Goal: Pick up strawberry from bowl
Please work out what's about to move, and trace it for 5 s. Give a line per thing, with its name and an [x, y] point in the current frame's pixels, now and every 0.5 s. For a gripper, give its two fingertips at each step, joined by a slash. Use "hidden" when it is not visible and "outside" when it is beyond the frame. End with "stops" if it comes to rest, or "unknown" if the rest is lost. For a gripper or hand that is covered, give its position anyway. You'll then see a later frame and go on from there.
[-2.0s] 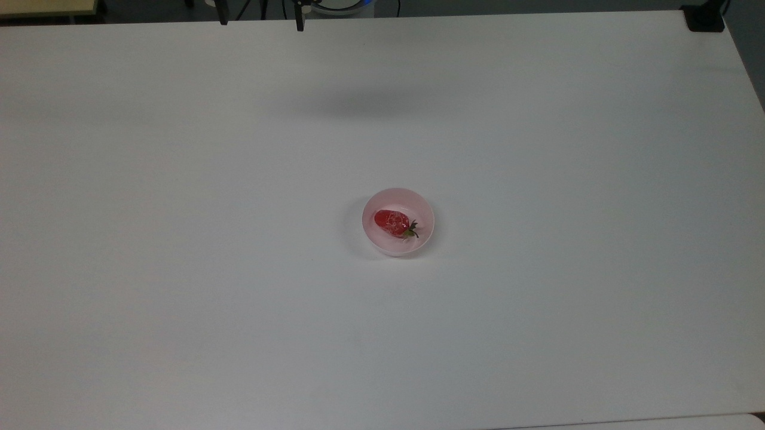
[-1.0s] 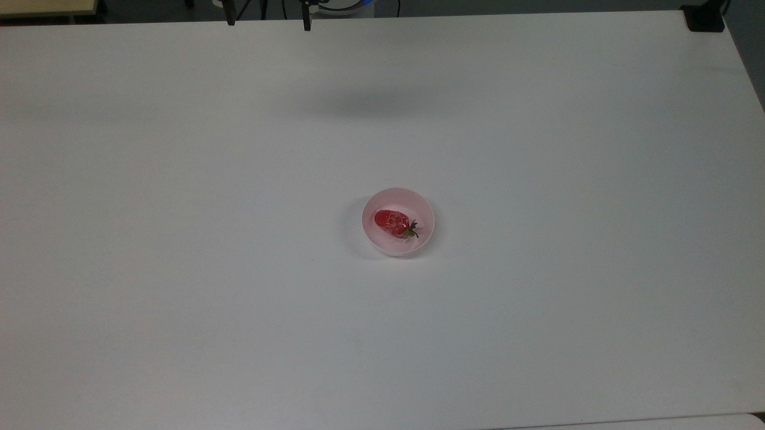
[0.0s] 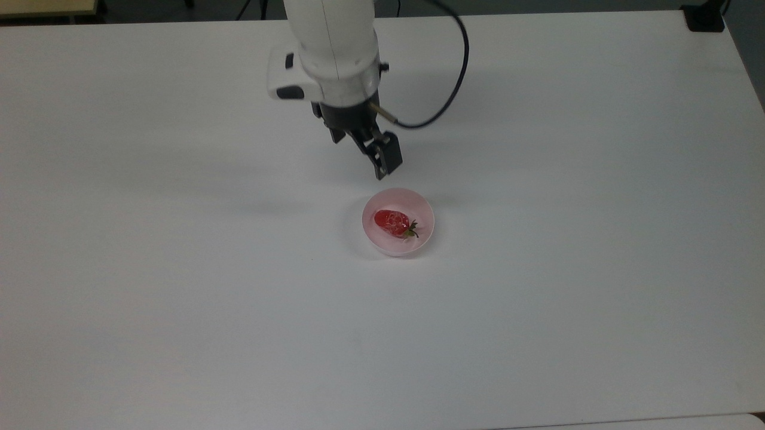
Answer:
red strawberry: [396, 223] [396, 223] [402, 221] [408, 220] [435, 231] [435, 229] [435, 229] [428, 235] stops
translucent pink bowl: [398, 222] [398, 222] [402, 223] [408, 225] [429, 232] [428, 232] [428, 232] [421, 237] [416, 241] stops
gripper: [339, 138]/[380, 170] [377, 180]/[398, 219] [382, 204]/[399, 237] [387, 204]/[407, 238] [378, 199]/[412, 233] [371, 200]/[422, 215] [376, 211]/[426, 200] [400, 223]/[444, 207] [382, 226]/[428, 210] [379, 229]/[425, 214] [382, 234]/[426, 219]

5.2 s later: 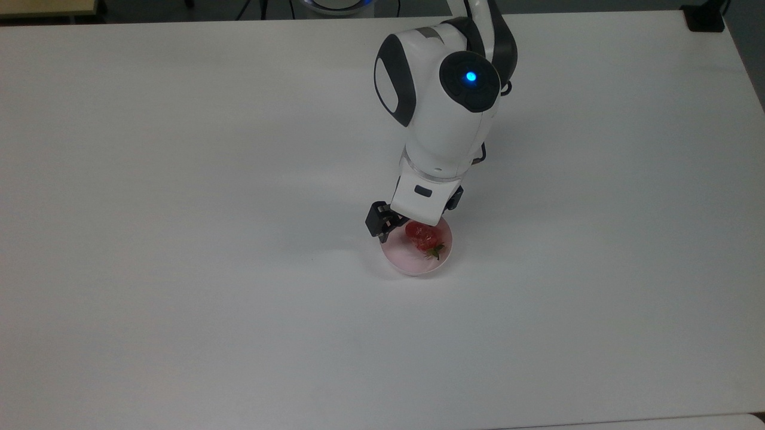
red strawberry: [424, 239] [412, 246] [413, 245] [413, 251] [412, 258] [413, 259] [421, 256] [426, 252] [424, 246] [361, 177] [233, 135]
translucent pink bowl: [416, 241] [420, 241] [424, 241] [423, 247] [427, 252] [427, 252] [430, 251] stops
gripper: [383, 237]/[427, 221] [386, 238]/[423, 225] [398, 237]/[418, 230] [403, 236]/[416, 232] [402, 239]/[418, 234] [405, 255]/[448, 252] [407, 258]/[444, 255] [413, 260]/[436, 259] [412, 254]/[436, 253] [345, 182]/[371, 182] [221, 139]/[245, 140]

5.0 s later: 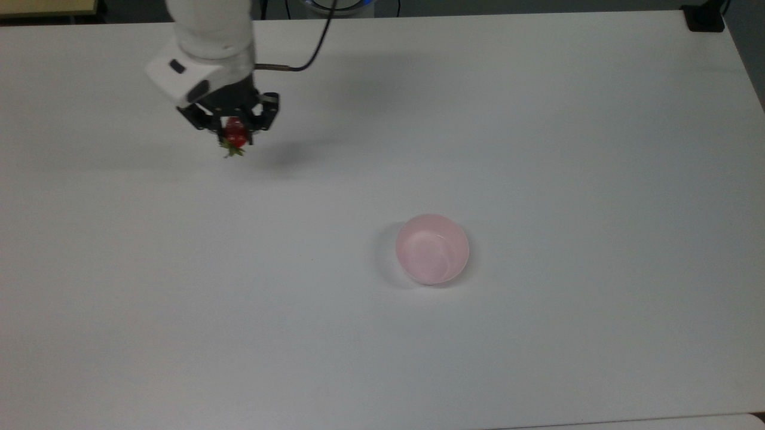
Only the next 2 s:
red strawberry: [234, 135] [191, 140] [205, 153] stops
gripper: [223, 140]/[248, 140] [182, 143]/[205, 143] [176, 148]/[221, 150] [162, 123]/[218, 130] [209, 58]/[272, 68]

